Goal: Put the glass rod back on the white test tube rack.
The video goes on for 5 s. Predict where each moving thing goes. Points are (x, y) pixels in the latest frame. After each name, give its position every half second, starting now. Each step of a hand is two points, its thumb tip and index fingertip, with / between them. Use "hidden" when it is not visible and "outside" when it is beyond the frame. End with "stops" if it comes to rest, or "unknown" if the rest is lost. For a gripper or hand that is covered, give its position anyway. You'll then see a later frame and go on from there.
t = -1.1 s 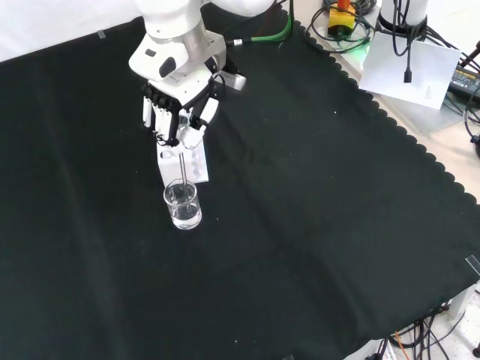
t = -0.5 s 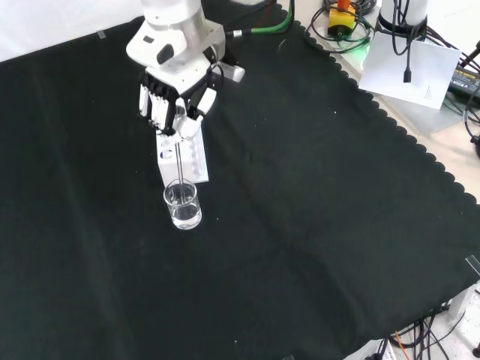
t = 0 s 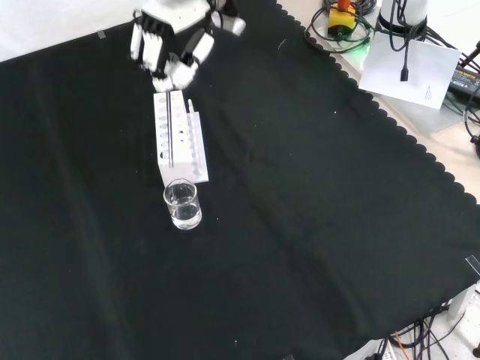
glass rod: (169, 124) (159, 95) (148, 65) (137, 36) (155, 33) (157, 42) (157, 50) (156, 55) (156, 61) (155, 71) (157, 79)
white five-fingered robot hand: (174, 81)/(163, 87) (162, 54)/(151, 58) (150, 27)/(139, 29) (138, 0)/(127, 0) (156, 0)/(146, 1) (158, 4)/(148, 6) (157, 14)/(148, 15) (157, 19)/(147, 20) (156, 26)/(146, 27) (154, 36)/(145, 38) (155, 46)/(145, 48)

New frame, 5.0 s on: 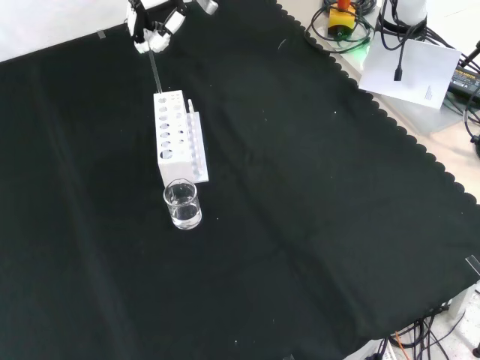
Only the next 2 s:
glass rod: (157, 79) (157, 86) (157, 89) (157, 87) (160, 86)
white five-fingered robot hand: (155, 46)/(145, 48) (153, 55)/(144, 57) (153, 60)/(143, 62) (157, 57)/(140, 58) (159, 54)/(138, 54)

